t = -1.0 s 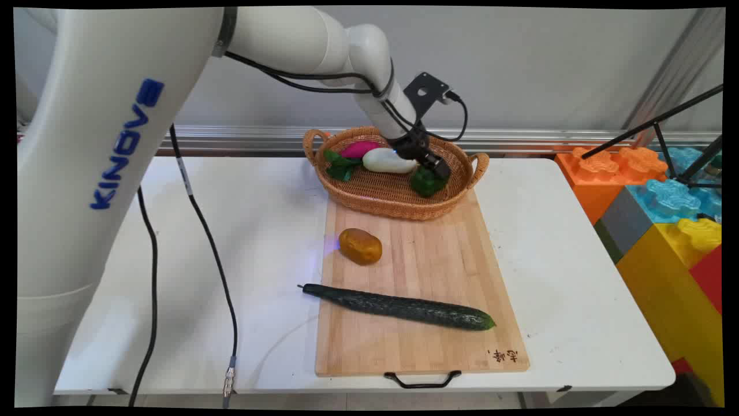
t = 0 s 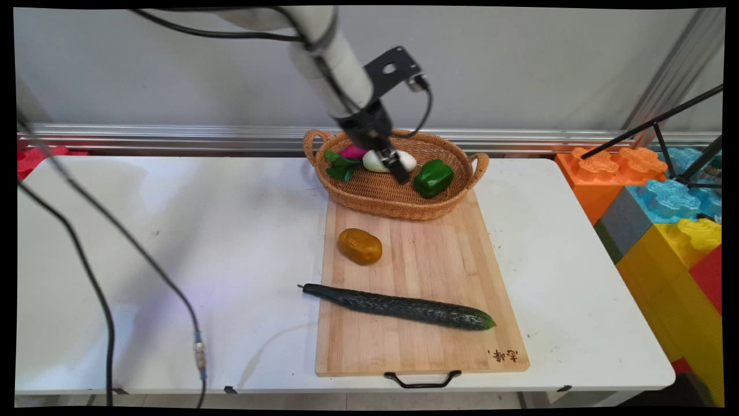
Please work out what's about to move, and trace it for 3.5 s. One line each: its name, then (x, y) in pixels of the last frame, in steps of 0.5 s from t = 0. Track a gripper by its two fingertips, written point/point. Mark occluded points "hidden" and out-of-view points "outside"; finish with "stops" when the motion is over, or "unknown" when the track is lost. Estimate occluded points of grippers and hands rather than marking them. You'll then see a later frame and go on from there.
brown potato: (359, 246) (359, 246) (359, 246) (365, 242) (371, 238) (378, 226) (388, 182) (395, 153)
black robot gripper: (404, 181)/(401, 162) (374, 216)/(378, 187) (343, 251)/(354, 211) (353, 250)/(363, 214) (364, 248)/(372, 217) (375, 238)/(381, 211) (388, 195)/(390, 170) (397, 165)/(396, 142)

